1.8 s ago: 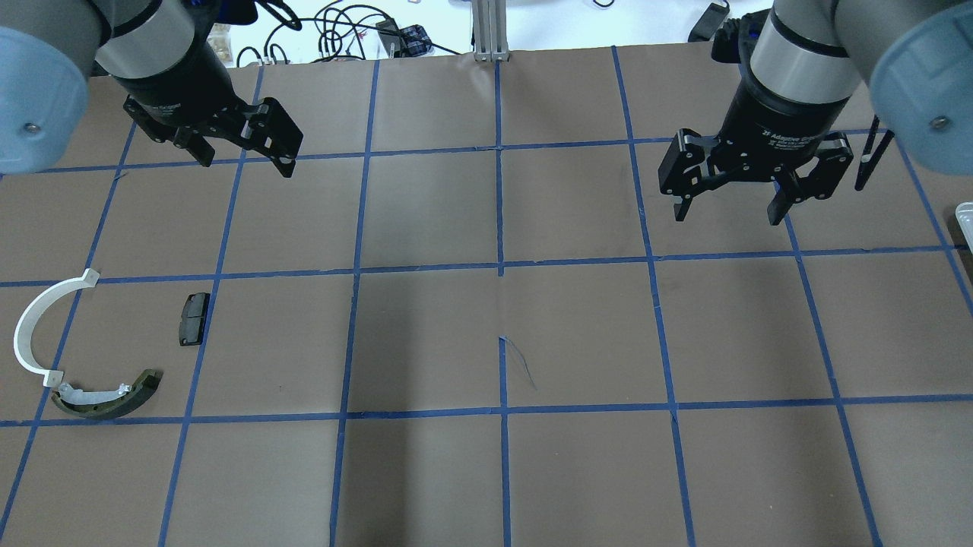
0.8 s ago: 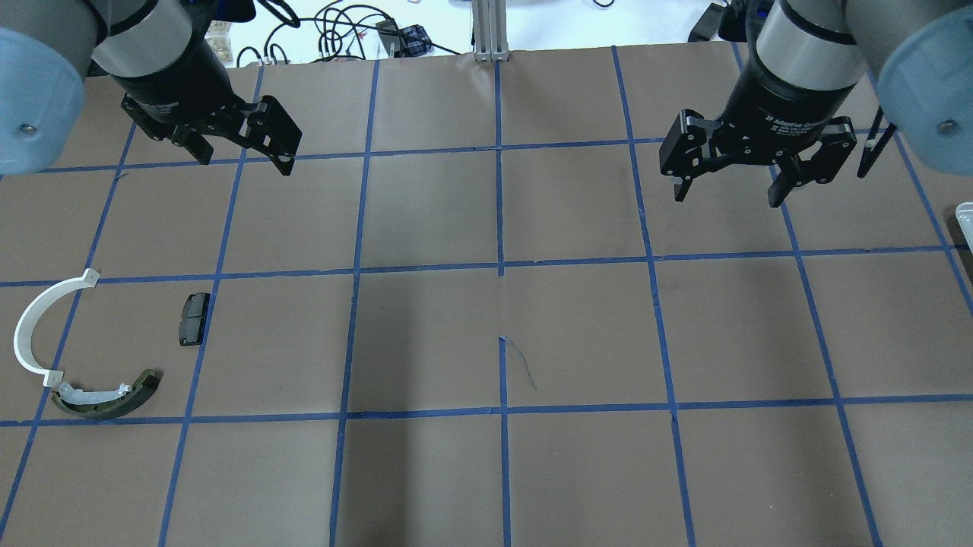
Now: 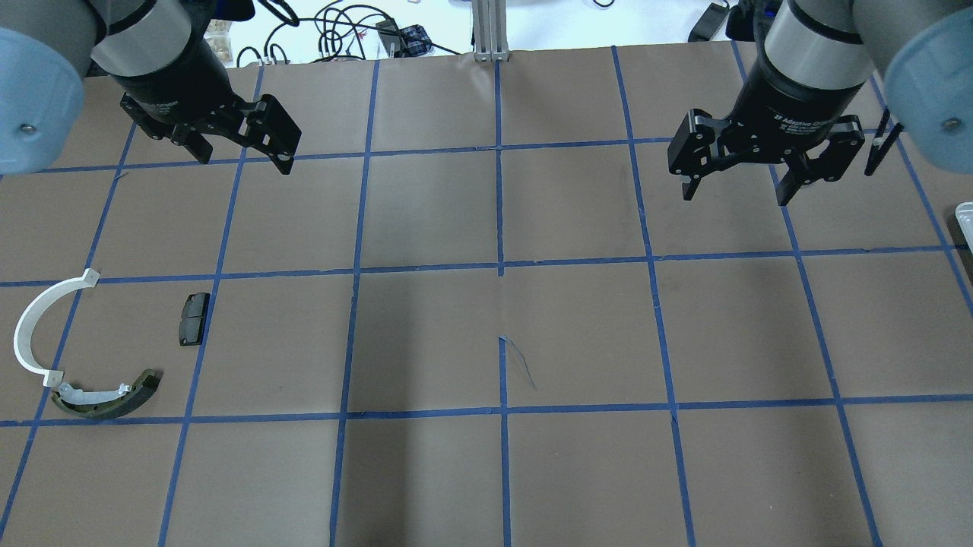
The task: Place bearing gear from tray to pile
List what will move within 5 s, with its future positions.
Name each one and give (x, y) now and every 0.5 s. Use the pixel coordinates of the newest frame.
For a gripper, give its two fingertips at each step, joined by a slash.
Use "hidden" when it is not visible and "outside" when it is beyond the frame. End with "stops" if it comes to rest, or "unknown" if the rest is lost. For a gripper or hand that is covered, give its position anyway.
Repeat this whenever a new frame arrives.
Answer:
robot's right gripper: (691, 195)/(778, 200) (752, 186)/(839, 184) (865, 190)/(948, 172) outside outside outside outside outside outside outside outside

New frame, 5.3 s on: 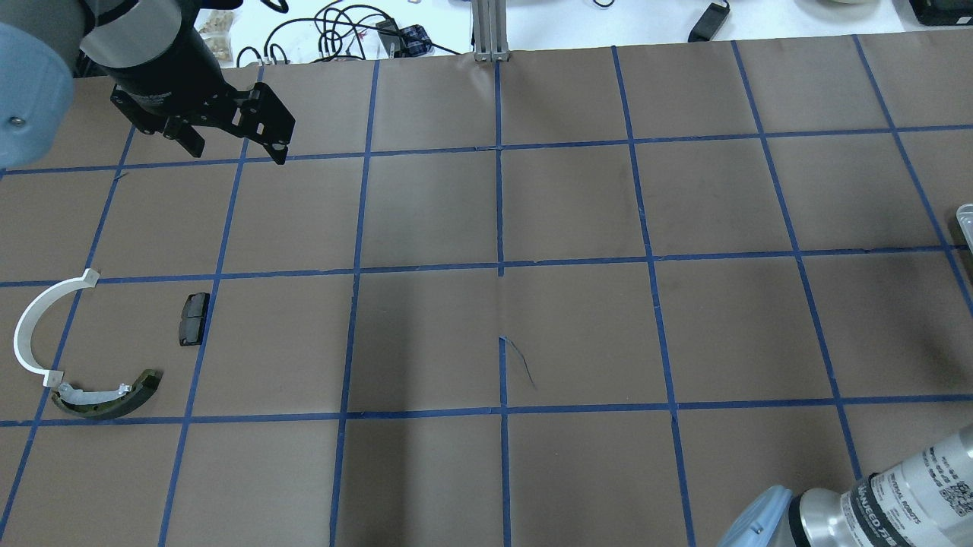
small black bearing gear: hidden hidden hidden hidden hidden hidden hidden (492, 284) (485, 305) (480, 321) (480, 321)
robot's left gripper: (205, 151)/(281, 157) (206, 153)/(284, 152) (213, 160)/(291, 152) (216, 161)/(293, 154) (218, 151)/(294, 144) (219, 153)/(295, 145) (220, 154)/(296, 147) (220, 154)/(296, 147) (221, 155)/(297, 147) (230, 161)/(305, 153) (320, 208)/(387, 204)
robot's right gripper: outside outside outside (959, 208)/(959, 196) (805, 179)/(811, 169) (645, 201)/(656, 194) (544, 253)/(559, 249) (489, 289)/(503, 286) (481, 320)/(496, 317) (473, 299)/(522, 288) (581, 233)/(640, 220)

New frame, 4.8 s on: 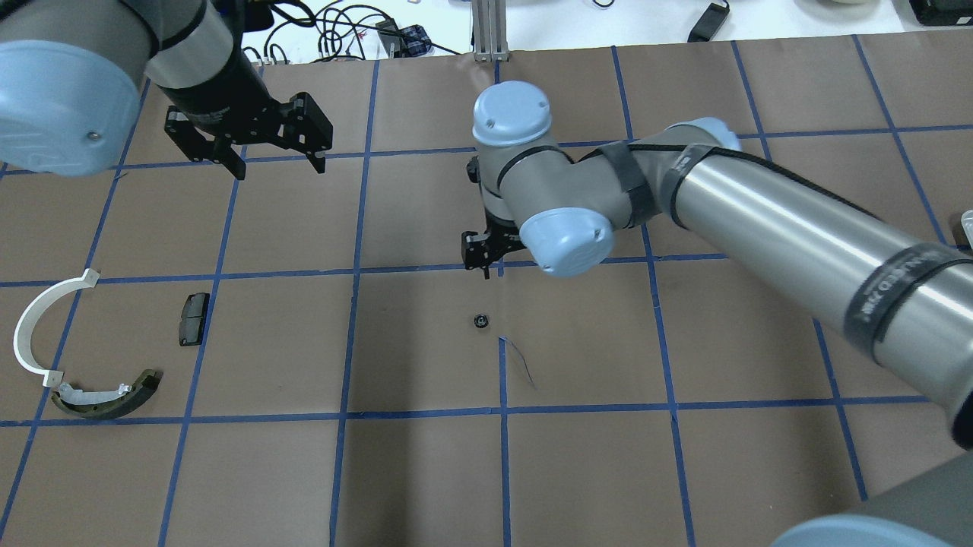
small black bearing gear: (480, 321) (480, 321) hidden hidden hidden hidden hidden hidden hidden (151, 318) (151, 319)
robot's left gripper: (273, 185)/(344, 179) (381, 257)/(442, 254) (442, 311)/(497, 307) (458, 325)/(504, 323) (473, 325)/(491, 324) (449, 287)/(468, 285) (327, 244)/(345, 241) (186, 274)/(204, 273) (135, 304)/(151, 304) (114, 300)/(157, 301) (118, 271)/(174, 270)
robot's right gripper: (520, 260)/(576, 248) (692, 210)/(753, 196) (861, 212)/(917, 191) outside outside outside outside outside outside outside outside

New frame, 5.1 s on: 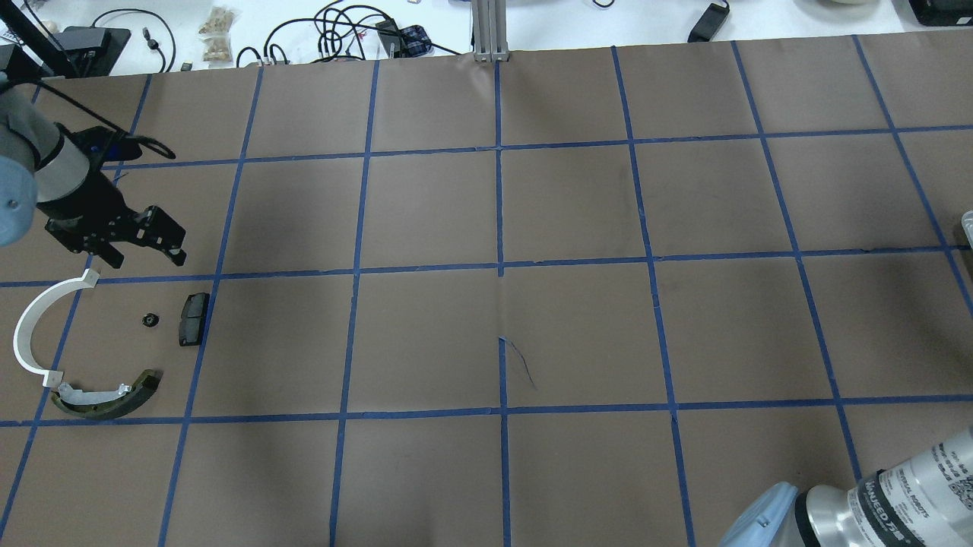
small black bearing gear: hidden hidden hidden hidden hidden (530, 285) (494, 306) stops
robot's left gripper: (124, 264)/(181, 261) (189, 186)/(262, 177) (228, 162)/(306, 156) (224, 156)/(303, 150) (221, 155)/(300, 148) (220, 155)/(299, 149) (220, 157)/(299, 150) (223, 159)/(301, 153) (256, 174)/(332, 170) (381, 238)/(446, 235) (440, 297)/(496, 294)
robot's right gripper: outside outside (951, 193)/(959, 185) (771, 189)/(784, 185) (604, 242)/(618, 240) (522, 289)/(536, 288) (491, 311)/(505, 311) (478, 304)/(517, 304) (540, 251)/(599, 253) (684, 218)/(757, 223) (733, 202)/(817, 206)

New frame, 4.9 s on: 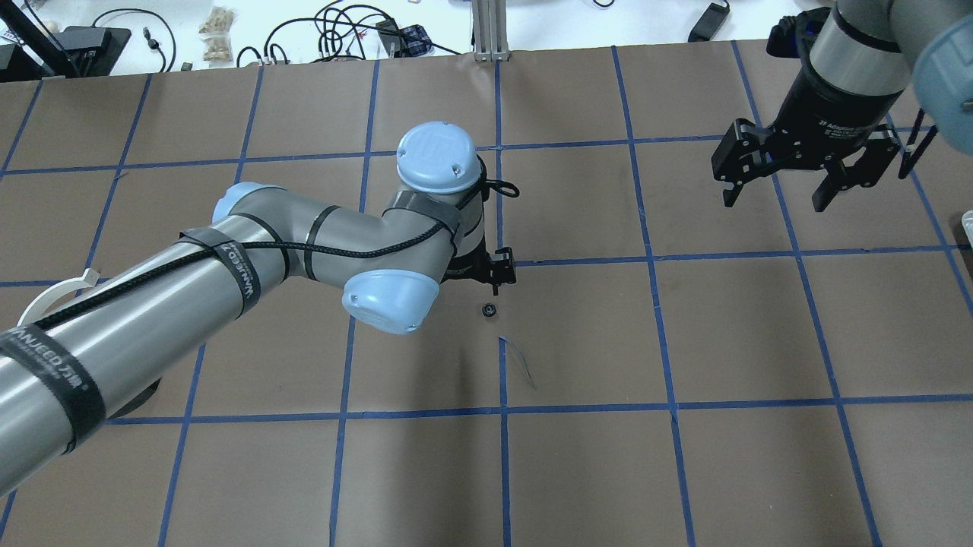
small black bearing gear: (488, 310) (488, 310) (488, 310) (491, 312) (489, 285) (428, 253) (318, 240) (174, 285) (126, 310) (114, 322) (112, 325)
robot's left gripper: (436, 291)/(493, 289) (465, 311)/(518, 306) (475, 312)/(517, 308) (489, 314)/(503, 313) (486, 288)/(500, 287) (432, 256)/(447, 253) (289, 251)/(304, 247) (166, 289)/(181, 288) (114, 308)/(128, 308) (119, 326)/(132, 327) (101, 322)/(115, 323)
robot's right gripper: (732, 203)/(816, 207) (727, 202)/(811, 206) (709, 206)/(793, 209) (712, 201)/(798, 204) (716, 211)/(803, 213) stops

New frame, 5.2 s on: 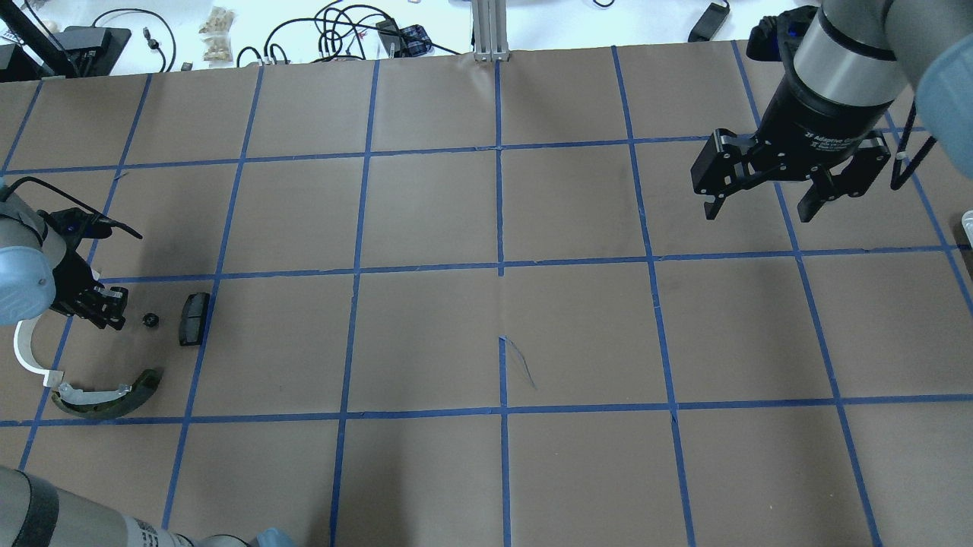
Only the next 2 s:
robot's left gripper: (106, 323)/(120, 323) (105, 314)/(137, 315) (95, 263)/(152, 262) (133, 207)/(204, 198) (210, 182)/(286, 178)

